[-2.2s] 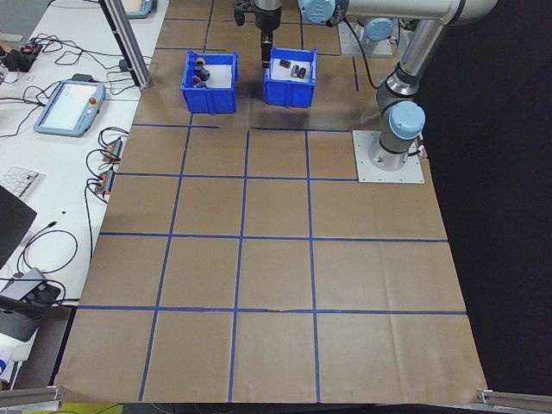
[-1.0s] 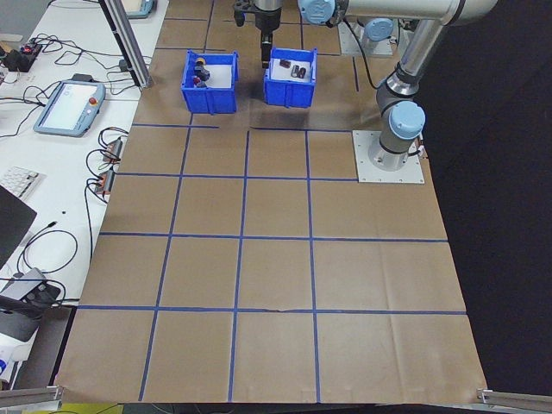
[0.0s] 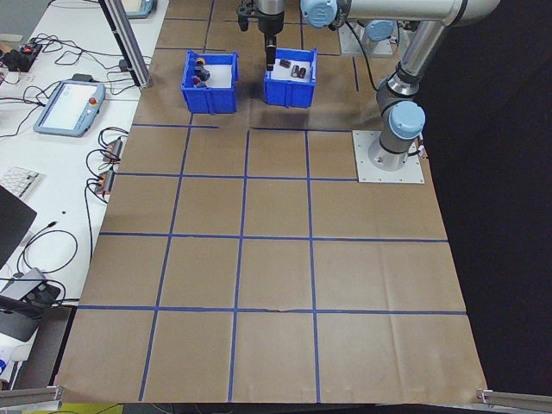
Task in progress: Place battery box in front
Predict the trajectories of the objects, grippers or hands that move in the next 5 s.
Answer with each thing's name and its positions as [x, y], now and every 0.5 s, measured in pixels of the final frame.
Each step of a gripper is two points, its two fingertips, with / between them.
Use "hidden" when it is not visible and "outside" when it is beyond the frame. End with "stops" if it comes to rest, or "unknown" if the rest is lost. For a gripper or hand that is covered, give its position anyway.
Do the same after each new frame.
blue bin with black batteries: [290, 78] [290, 78] [290, 78] [290, 78] [290, 78] [290, 78] [289, 78] [281, 80] [273, 82] [264, 84] [243, 82]
blue bin with colored push buttons: [210, 83] [210, 83] [210, 83] [210, 83] [210, 83] [210, 83] [210, 83] [205, 59] [199, 33] [194, 9] [217, 7]
left gripper: outside outside [211, 32]/[233, 37] [215, 48]/[237, 51] [218, 63]/[241, 65] [222, 74]/[243, 74] [227, 76]/[238, 76] outside outside outside outside
right gripper: [270, 71]/[270, 62] [292, 72]/[279, 65] [310, 72]/[287, 67] [313, 72]/[291, 67] [316, 72]/[295, 68] [316, 70]/[300, 67] [313, 67]/[307, 66] [306, 69]/[301, 67] [299, 71]/[294, 70] [291, 73]/[287, 72] [270, 73]/[266, 72]

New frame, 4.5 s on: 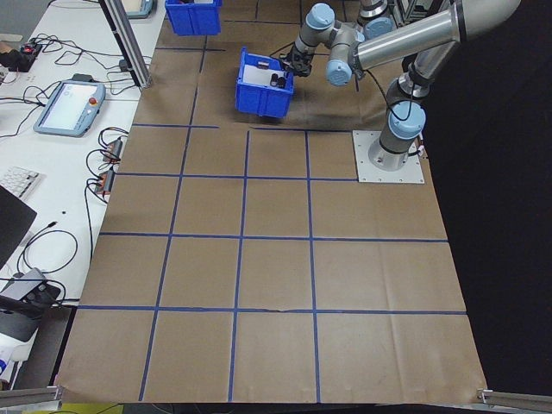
blue bin with black batteries: [265, 85] [244, 82] [223, 79] [204, 77] stops
blue bin with colored push buttons: [193, 9] [216, 7] [238, 5] [259, 4] [270, 9] [277, 23] [283, 43] [288, 62] [289, 67] [290, 70] [291, 72]
left gripper: outside outside outside outside outside outside outside [308, 47]/[313, 47] [308, 52]/[314, 52] [306, 50]/[314, 51] [299, 36]/[315, 37]
right gripper: [292, 73]/[288, 72] [271, 73]/[267, 72] [250, 73]/[246, 72] [232, 73]/[226, 72] [235, 70]/[220, 67] [243, 68]/[228, 63] [252, 66]/[243, 59] [262, 64]/[258, 55] [266, 60]/[265, 52] [270, 59]/[271, 52] [275, 64]/[276, 56]

